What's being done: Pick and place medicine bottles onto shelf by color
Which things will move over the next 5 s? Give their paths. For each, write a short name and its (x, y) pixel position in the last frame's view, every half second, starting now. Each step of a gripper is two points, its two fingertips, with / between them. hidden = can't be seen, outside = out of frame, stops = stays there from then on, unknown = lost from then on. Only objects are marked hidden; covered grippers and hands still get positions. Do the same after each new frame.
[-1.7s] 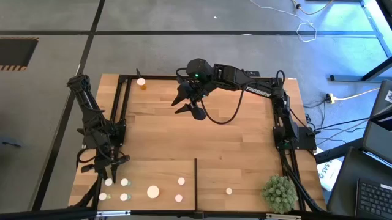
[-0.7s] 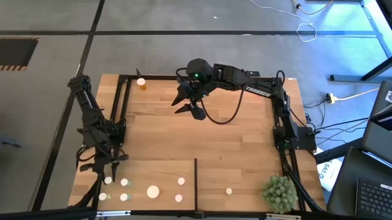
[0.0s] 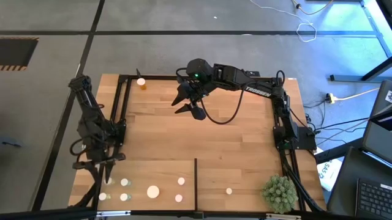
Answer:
robot's left gripper: (106, 184)/(97, 185) (122, 158)/(115, 164) (139, 132)/(137, 139) (137, 109)/(137, 115) (128, 90)/(129, 96) (123, 82)/(124, 89) (132, 101)/(132, 108) (154, 111)/(156, 117) (154, 101)/(157, 105) (151, 95)/(155, 99) (151, 95)/(155, 98)
robot's right gripper: (175, 113)/(172, 106) (175, 113)/(172, 106) (175, 113)/(172, 106) (175, 113)/(172, 106) (175, 113)/(172, 105) (176, 109)/(173, 101) (182, 94)/(183, 86) (187, 96)/(189, 88) (202, 112)/(203, 105) (203, 102)/(206, 96) (208, 83)/(213, 80)

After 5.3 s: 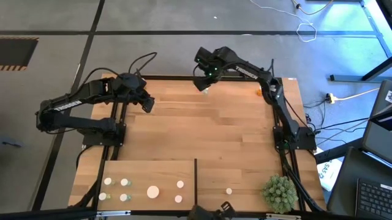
robot's right gripper: (206, 86)/(211, 84) (204, 89)/(209, 87) (203, 91)/(208, 88) (203, 93)/(208, 89) (202, 87)/(208, 85) (203, 88)/(209, 85) (207, 91)/(210, 89) (205, 92)/(210, 88) stops

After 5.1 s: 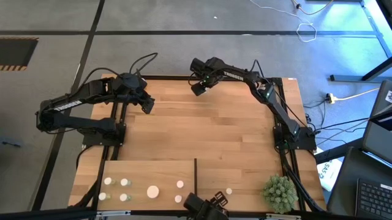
light green bottle with white cap: (205, 89) (205, 89) (205, 89) (204, 90) (202, 91) (201, 92) (192, 96) (183, 99) (181, 99) stops
robot's left gripper: (152, 96)/(155, 100) (152, 96)/(155, 100) (152, 96)/(155, 100) (152, 96)/(155, 100) (152, 96)/(155, 100) (152, 96)/(155, 100) (153, 95)/(155, 100) (168, 101)/(168, 107) (171, 97)/(173, 102) (172, 97)/(173, 101) (172, 94)/(173, 100)
robot's right gripper: (203, 91)/(209, 87) (203, 91)/(208, 87) (204, 90)/(208, 88) (205, 90)/(208, 88) (204, 91)/(208, 88) (200, 93)/(203, 90) (193, 99)/(196, 96) (184, 99)/(186, 95) (180, 100)/(182, 96) stops

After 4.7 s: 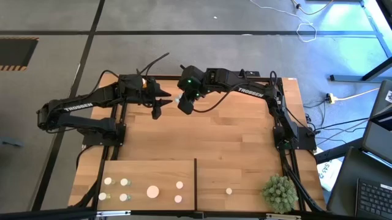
light green bottle with white cap: (179, 99) (179, 99) (180, 99) (180, 99) (180, 99) (180, 100) (180, 100) (169, 99) (153, 113) (136, 130) (121, 146)
robot's left gripper: (172, 95)/(173, 100) (174, 96)/(176, 102) (178, 94)/(179, 100) (179, 97)/(180, 102) (179, 98)/(180, 101) (179, 98)/(180, 101) (178, 99)/(179, 101) (170, 98)/(171, 100) (151, 107)/(151, 109) (135, 125)/(134, 127) (121, 145)/(118, 147)
robot's right gripper: (180, 100)/(182, 96) (180, 100)/(182, 96) (180, 101)/(182, 96) (179, 101)/(181, 97) (179, 101)/(181, 97) (178, 102)/(181, 98) (178, 102)/(181, 96) (183, 96)/(186, 89) (184, 97)/(186, 90) (181, 102)/(181, 95) (180, 113)/(178, 106)

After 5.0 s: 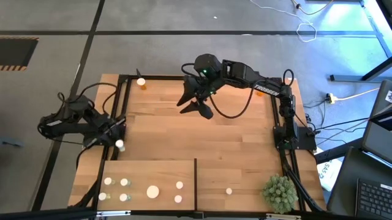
light green bottle with white cap: (121, 145) (120, 151) (119, 155) (122, 155) (125, 158) (126, 163) (126, 166) stops
robot's left gripper: (122, 144)/(119, 146) (125, 150)/(122, 151) (119, 154)/(116, 155) (124, 154)/(121, 156) (123, 157)/(120, 159) (127, 163)/(124, 164) (127, 166)/(124, 167) (128, 167)/(125, 168) (127, 167)/(123, 168) (129, 166)/(123, 168) (128, 166)/(120, 168)
robot's right gripper: (180, 112)/(177, 106) (179, 116)/(176, 109) (178, 126)/(174, 119) stops

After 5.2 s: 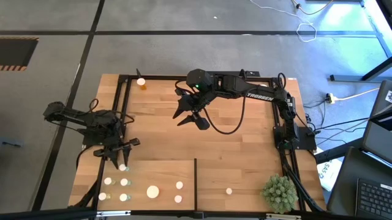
robot's left gripper: (125, 166)/(117, 169) (140, 146)/(133, 151) (146, 131)/(141, 137) (147, 116)/(148, 121) (145, 109)/(148, 113) (141, 105)/(145, 108) (145, 99)/(150, 101) (147, 96)/(152, 97) (147, 95)/(151, 96) (147, 95)/(152, 97) (150, 98)/(153, 101)
robot's right gripper: (178, 125)/(173, 118) (178, 125)/(173, 118) (178, 125)/(173, 118) (178, 125)/(173, 118) (175, 123)/(171, 117) (178, 104)/(180, 99) (197, 82)/(200, 80) (201, 76)/(206, 74) (215, 94)/(219, 91) (215, 108)/(217, 102) (224, 119)/(227, 113)

